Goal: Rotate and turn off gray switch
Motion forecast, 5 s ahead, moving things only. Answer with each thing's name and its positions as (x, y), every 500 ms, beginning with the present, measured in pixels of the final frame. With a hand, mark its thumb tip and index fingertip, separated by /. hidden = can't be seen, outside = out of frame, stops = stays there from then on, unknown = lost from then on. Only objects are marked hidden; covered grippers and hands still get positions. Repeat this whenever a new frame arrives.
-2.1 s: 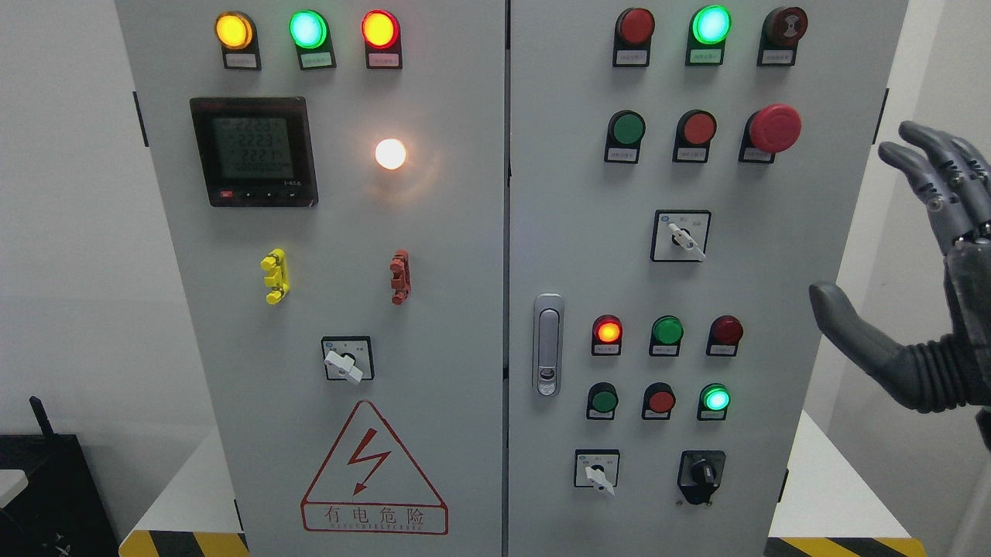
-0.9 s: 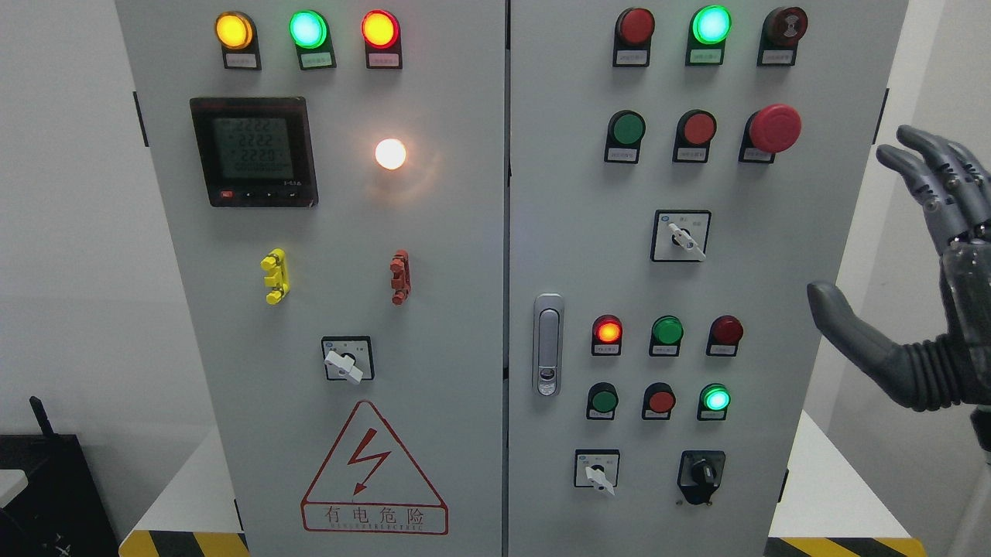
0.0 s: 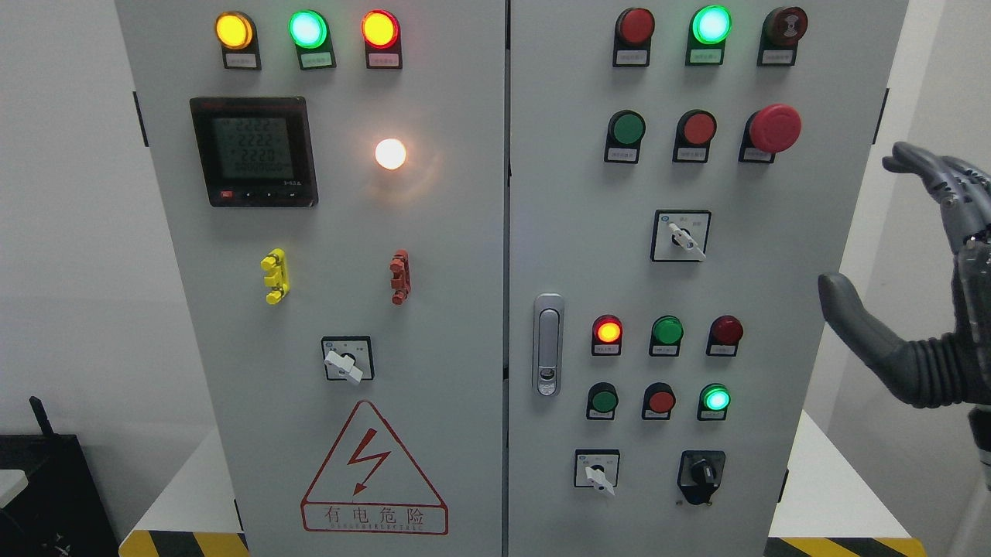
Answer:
gray five-fingered robot hand: (830, 280)/(887, 161) (813, 280)/(857, 190) (785, 280)/(822, 227) (743, 271)/(784, 232) (705, 266)/(745, 237) (683, 258)/(725, 244) (680, 254)/(723, 242) (684, 252)/(726, 242) (682, 252)/(726, 242) (683, 250)/(727, 239) (676, 249)/(721, 245)

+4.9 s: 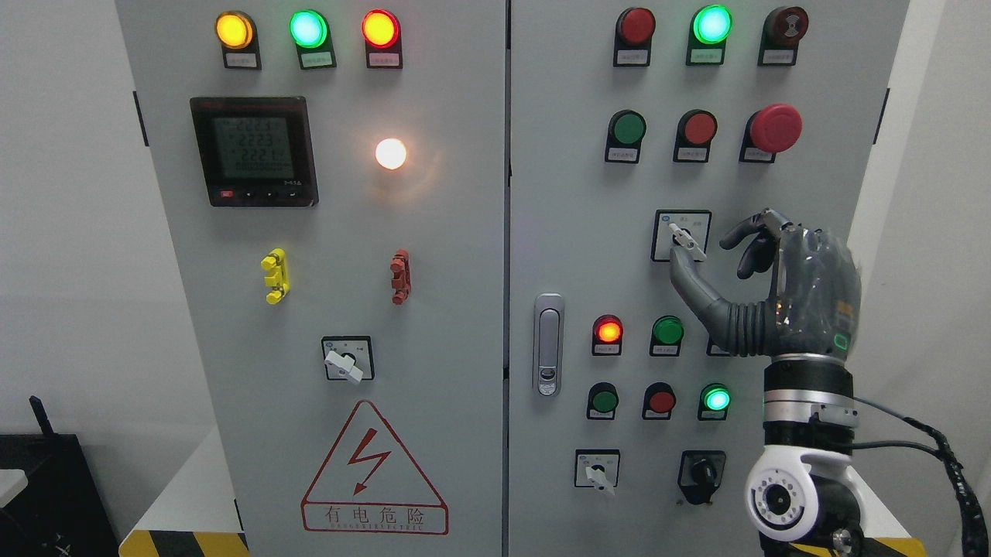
gray five-fingered robot hand: (678, 249)/(723, 244) (664, 249)/(709, 246) (658, 249)/(703, 246) (659, 247)/(702, 245) (659, 244)/(701, 245) (660, 242)/(700, 244) (660, 241)/(699, 244) (660, 240)/(698, 243) (663, 238)/(699, 244) stops

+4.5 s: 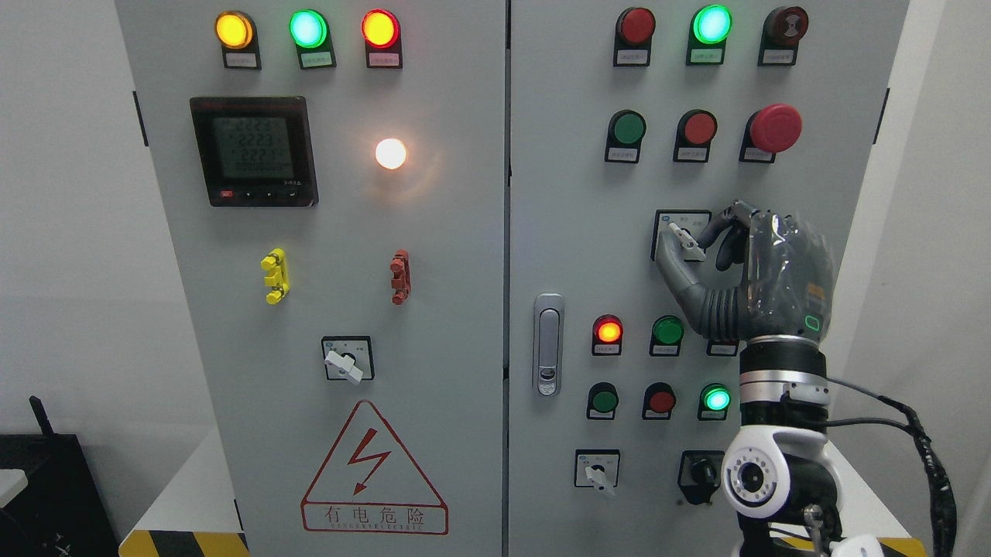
gray five-fingered robot hand: (666, 235)/(700, 244) (667, 234)/(701, 245) (668, 233)/(701, 246) (669, 232)/(701, 247) (671, 232)/(701, 250) (672, 232)/(699, 251) (675, 230)/(698, 252) (677, 228)/(699, 252) (679, 228)/(701, 252) (681, 229)/(703, 252) (690, 239)/(713, 257)

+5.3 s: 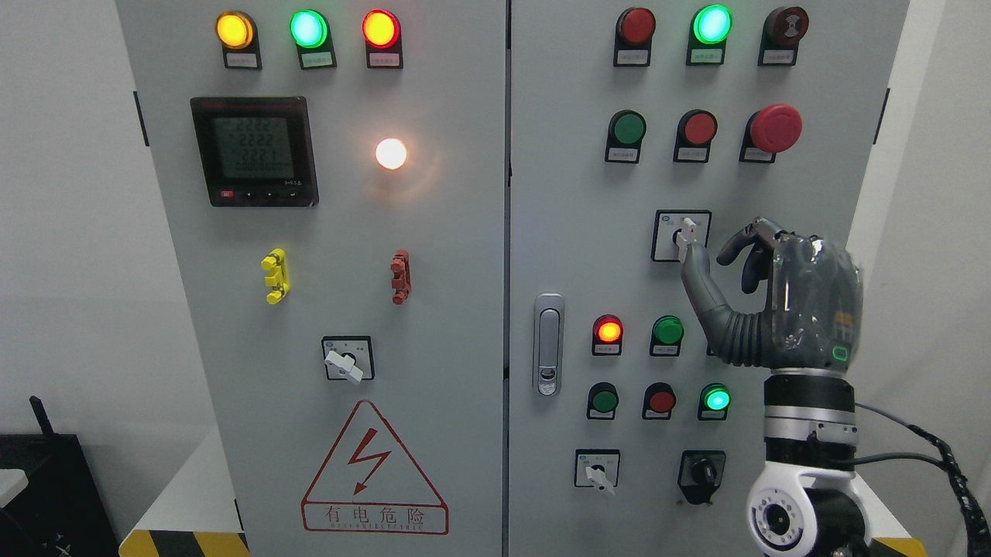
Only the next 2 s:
gray five-fingered robot hand: (695, 246)/(720, 260) (679, 287)/(704, 260) (672, 328)/(702, 254) (679, 359)/(723, 252) (684, 374)/(737, 254)

